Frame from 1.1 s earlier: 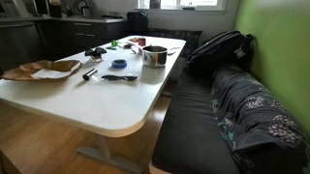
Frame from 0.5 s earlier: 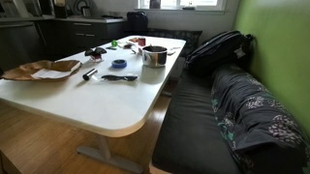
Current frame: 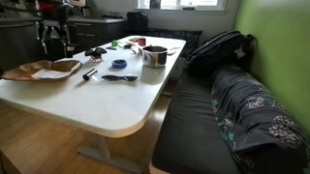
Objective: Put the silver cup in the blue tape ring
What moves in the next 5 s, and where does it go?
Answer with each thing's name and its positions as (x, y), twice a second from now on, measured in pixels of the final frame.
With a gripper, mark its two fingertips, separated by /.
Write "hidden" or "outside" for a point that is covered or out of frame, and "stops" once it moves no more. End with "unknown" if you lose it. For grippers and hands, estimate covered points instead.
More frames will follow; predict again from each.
small silver cup: (90, 74) (90, 74) (90, 74) (90, 74) (90, 74) (90, 74) (90, 74) (90, 74) (93, 71) (97, 58) (110, 52)
gripper: (70, 58)/(51, 55) (80, 54)/(63, 51) (96, 53)/(79, 50) (95, 65)/(78, 61) (107, 63)/(91, 62) (106, 69)/(90, 69) (101, 71)/(91, 71) (100, 72)/(89, 71) (100, 70)/(94, 70) (103, 54)/(98, 54) (115, 46)/(110, 47)

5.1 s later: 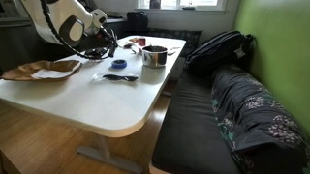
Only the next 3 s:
small silver cup: (112, 51) (119, 55) (122, 58) (120, 55) (118, 51) (120, 57) (120, 60)
gripper: (117, 46)/(112, 47) (122, 48)/(118, 49) (128, 51)/(123, 52) (123, 46)/(119, 47) (123, 46)/(119, 47) (125, 53)/(121, 54) (124, 54)/(117, 56)

